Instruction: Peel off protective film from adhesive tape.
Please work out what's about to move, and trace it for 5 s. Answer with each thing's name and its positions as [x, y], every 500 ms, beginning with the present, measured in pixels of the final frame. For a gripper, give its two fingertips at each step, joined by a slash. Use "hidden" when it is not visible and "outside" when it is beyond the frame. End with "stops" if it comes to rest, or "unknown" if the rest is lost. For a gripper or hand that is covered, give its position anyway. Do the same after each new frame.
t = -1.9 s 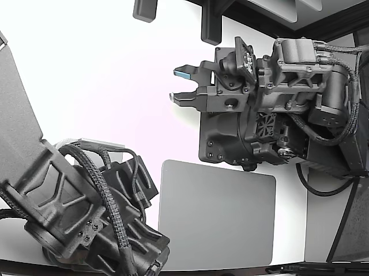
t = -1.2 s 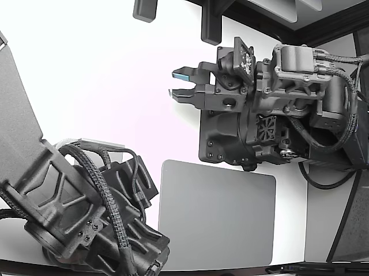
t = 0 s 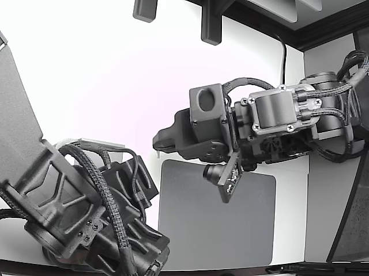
right gripper: [155, 148]/[153, 142] [147, 141]/[146, 136] [139, 135]/[138, 130] [134, 137]/[132, 132] [131, 137]/[130, 133] [130, 139]/[128, 135] stops

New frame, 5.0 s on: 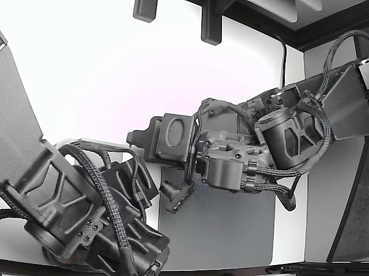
right gripper: [128, 141]/[127, 137] [128, 142]/[127, 137] [128, 142]/[127, 138] [128, 143]/[127, 138] [129, 144]/[128, 139] [129, 145]/[128, 140] [128, 145]/[127, 141] [128, 146]/[127, 141] [130, 147]/[128, 143] stops

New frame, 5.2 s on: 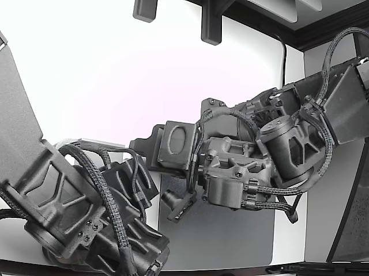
right gripper: [130, 150]/[129, 145] [130, 151]/[129, 147] [130, 152]/[129, 147] [130, 152]/[129, 148] [131, 153]/[130, 149] [131, 154]/[130, 150] [130, 154]/[128, 150] [129, 154]/[128, 149] [131, 152]/[129, 148] [133, 150]/[132, 146] [143, 144]/[142, 139]

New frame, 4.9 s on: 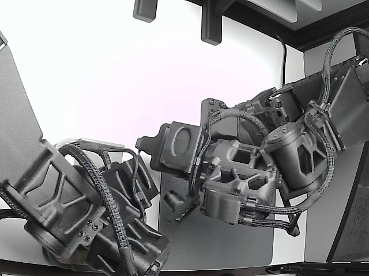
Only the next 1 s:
right gripper: [138, 147]/[137, 142] [165, 133]/[164, 126] [180, 108]/[187, 80]

